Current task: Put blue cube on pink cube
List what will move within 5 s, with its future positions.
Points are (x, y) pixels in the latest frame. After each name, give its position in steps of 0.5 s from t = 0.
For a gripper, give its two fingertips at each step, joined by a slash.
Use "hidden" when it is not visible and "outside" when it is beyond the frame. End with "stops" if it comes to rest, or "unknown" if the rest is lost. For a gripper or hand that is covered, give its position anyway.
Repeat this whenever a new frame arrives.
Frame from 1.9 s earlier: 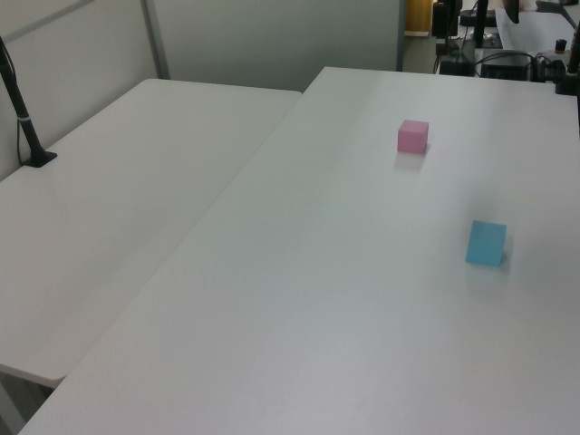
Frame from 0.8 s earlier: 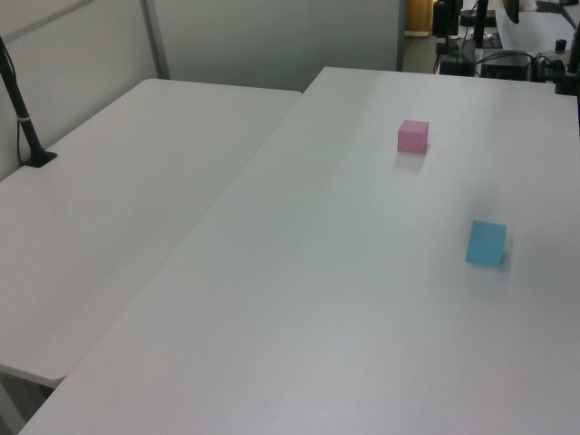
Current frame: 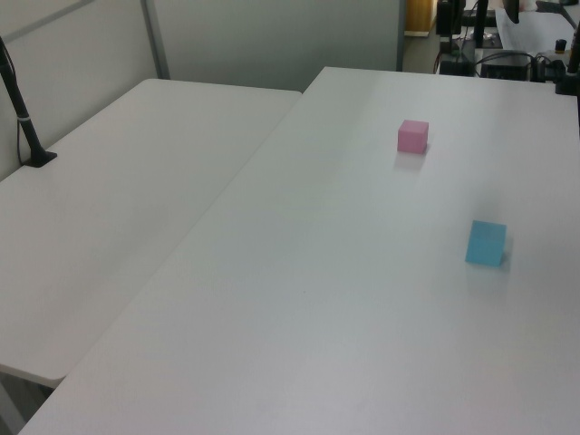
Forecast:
blue cube: (486, 243) (486, 243) (486, 243) (486, 243) (486, 243) (486, 243) (486, 243) (486, 242) (485, 241) (482, 195) (484, 129)
gripper: (457, 35)/(447, 54) (495, 38)/(494, 57) (514, 44)/(519, 64) (521, 81)/(525, 102) (500, 160)/(501, 184) (490, 210)/(488, 237) (489, 217)/(486, 246) (488, 228)/(485, 252) (484, 233)/(482, 251) (481, 195)/(478, 212) (485, 110)/(482, 126)

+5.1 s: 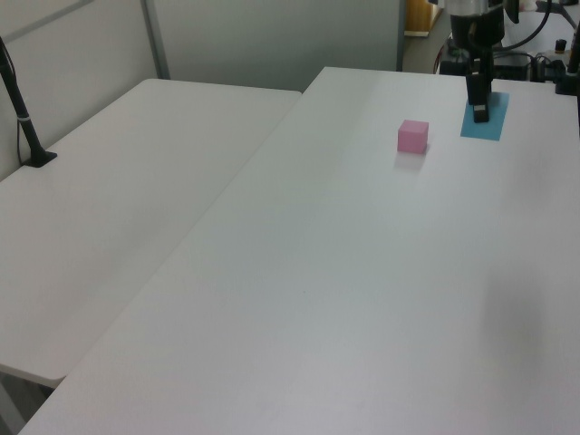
blue cube: (485, 115) (471, 100) (456, 80) (451, 68) (437, 74) (420, 90) (418, 101) (415, 109) (413, 113) stops
gripper: (484, 106)/(481, 123) (467, 87)/(465, 101) (447, 68)/(444, 78) (452, 60)/(450, 70) (434, 67)/(431, 78) (420, 88)/(416, 100) (423, 96)/(417, 107) (417, 101)/(411, 112) (416, 105)/(410, 117) stops

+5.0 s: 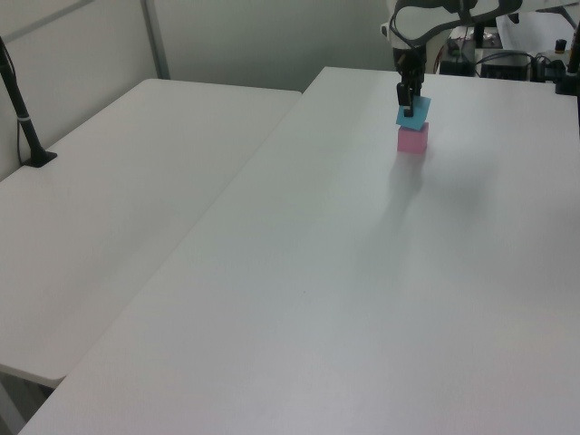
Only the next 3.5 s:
gripper: (416, 105)/(410, 117) (417, 102)/(408, 118) (418, 93)/(408, 111) (414, 61)/(402, 79) (417, 53)/(406, 70) (417, 49)/(407, 66) (418, 47)/(405, 65) (435, 45)/(421, 62)

